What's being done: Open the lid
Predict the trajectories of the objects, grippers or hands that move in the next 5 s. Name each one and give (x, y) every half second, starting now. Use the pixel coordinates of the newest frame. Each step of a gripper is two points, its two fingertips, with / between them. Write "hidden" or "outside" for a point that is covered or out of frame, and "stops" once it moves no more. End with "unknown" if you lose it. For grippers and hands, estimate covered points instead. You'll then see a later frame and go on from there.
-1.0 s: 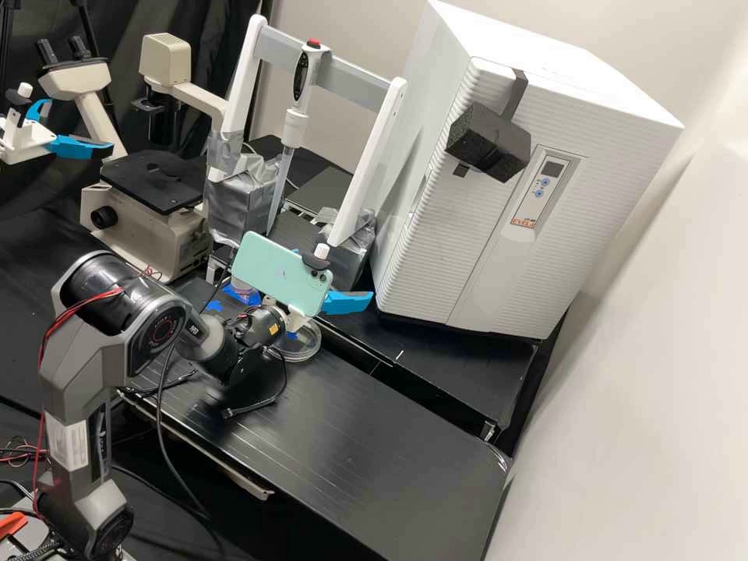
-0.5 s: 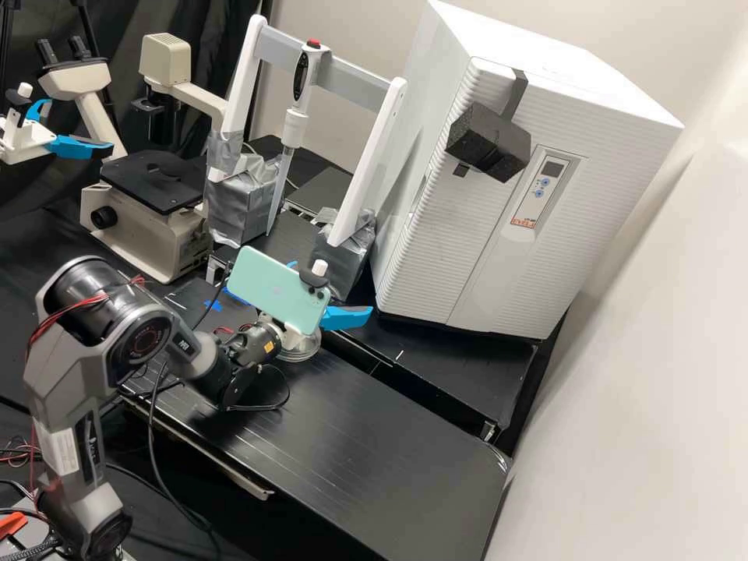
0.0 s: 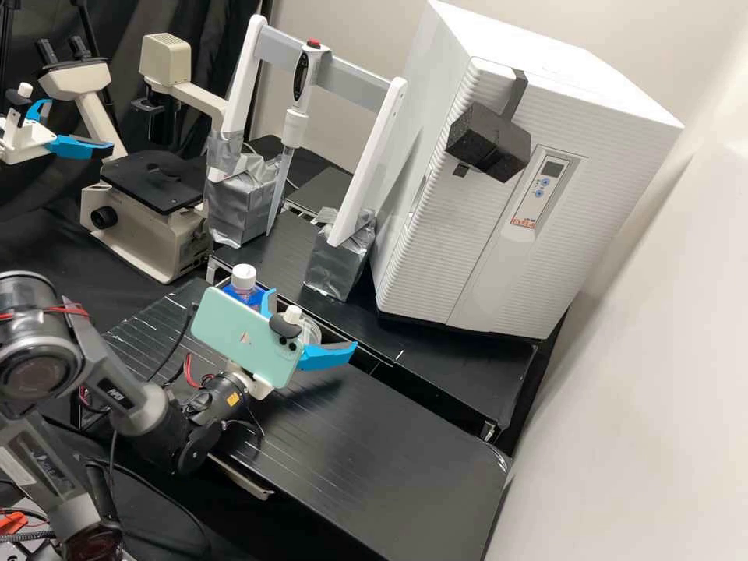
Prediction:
clear petri dish lid: (292, 335) (292, 335) (292, 335) (293, 335) (295, 333) (294, 326) (294, 324) (317, 335) (353, 359) (365, 375) (359, 379)
robot's right gripper: (363, 349)/(306, 308) (344, 357)/(286, 318) (342, 358)/(302, 329) (343, 358)/(303, 329) (341, 356)/(300, 327) (334, 342)/(292, 315) (334, 341)/(291, 315) (354, 355)/(314, 321) (389, 389)/(354, 347) (410, 415)/(362, 354) (407, 412)/(359, 354)

